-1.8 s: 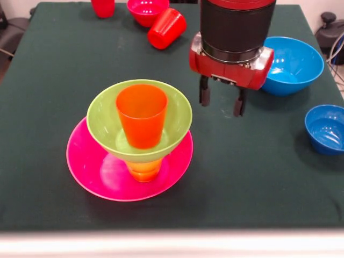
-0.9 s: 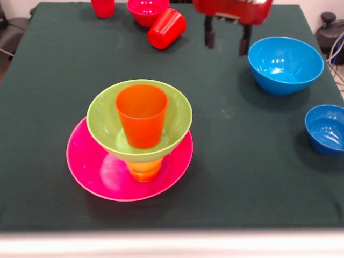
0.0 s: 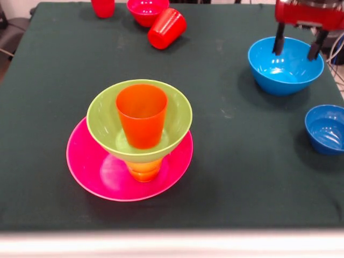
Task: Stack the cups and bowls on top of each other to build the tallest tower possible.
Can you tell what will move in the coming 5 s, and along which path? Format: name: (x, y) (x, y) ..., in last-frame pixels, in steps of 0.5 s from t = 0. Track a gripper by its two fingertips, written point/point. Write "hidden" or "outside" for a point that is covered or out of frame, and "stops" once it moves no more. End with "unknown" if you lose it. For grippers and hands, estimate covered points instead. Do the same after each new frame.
red and black gripper: (277, 54)/(311, 59) (250, 78)/(281, 86) (253, 102)/(283, 110) (262, 119)/(292, 128) (277, 128)/(310, 136) (292, 133)/(326, 140) (305, 135)/(339, 140) (303, 135)/(335, 140) (292, 129)/(323, 134) (287, 119)/(317, 124) (292, 119)/(322, 124)

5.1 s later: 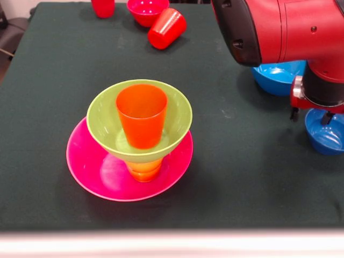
small dark blue bowl: (329, 130) (336, 121) (340, 123) (341, 123) (337, 124) (334, 118) (326, 100) (270, 99) (213, 106) (251, 77) (279, 76)
red and black gripper: (293, 120)/(324, 124) (309, 121)/(329, 116) (317, 122)/(333, 117) (319, 123)/(331, 117) (308, 123)/(322, 115) (301, 116)/(317, 107) (289, 97)/(305, 89) (231, 99)/(246, 93) (180, 111)/(192, 107) (216, 88)/(231, 81) (240, 89)/(256, 81)

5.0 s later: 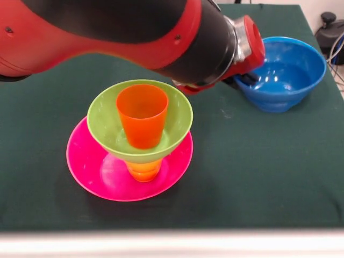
small dark blue bowl: (279, 76) (262, 101) (242, 94) (234, 86) (216, 87) (203, 89) (192, 90) (183, 91) (171, 89) stops
red and black gripper: (240, 89)/(256, 81) (225, 110)/(238, 104) (206, 105)/(219, 98) (199, 99)/(212, 91) (181, 101)/(194, 93) (168, 105)/(182, 96) (158, 106)/(171, 98) (150, 107)/(162, 98) (138, 106)/(152, 97) stops

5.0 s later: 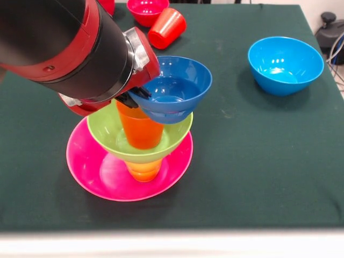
small dark blue bowl: (170, 89) (169, 85) (166, 76) (163, 70) (154, 69) (145, 70) (142, 67) (141, 65) (139, 73) (137, 81) (141, 83)
red and black gripper: (137, 106)/(150, 97) (136, 103)/(150, 91) (133, 95)/(147, 81) (130, 90)/(143, 76) (121, 89)/(135, 75) (114, 89)/(128, 77) (112, 87)/(126, 74) (113, 85)/(125, 72) (111, 93)/(123, 81) (110, 100)/(122, 88) (114, 102)/(125, 90)

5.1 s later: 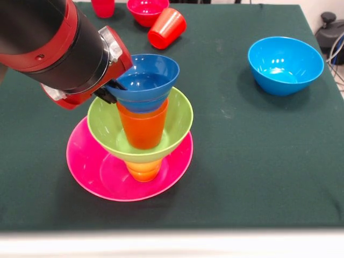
red and black gripper: (114, 102)/(126, 90) (113, 102)/(124, 90) (108, 103)/(125, 89) (103, 106)/(130, 87) (105, 108)/(135, 86) (111, 107)/(142, 86) (110, 102)/(142, 82) (104, 97)/(139, 78) (95, 92)/(133, 73) (88, 81)/(129, 64) (102, 68)/(145, 47)

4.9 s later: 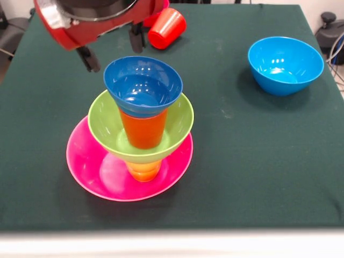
red and black gripper: (95, 70)/(139, 52) (131, 56)/(171, 29) outside outside outside (213, 2)/(248, 0) (207, 9)/(241, 0) (200, 10)/(231, 0) (188, 7)/(217, 0) (181, 8)/(207, 0) (178, 12)/(200, 4)

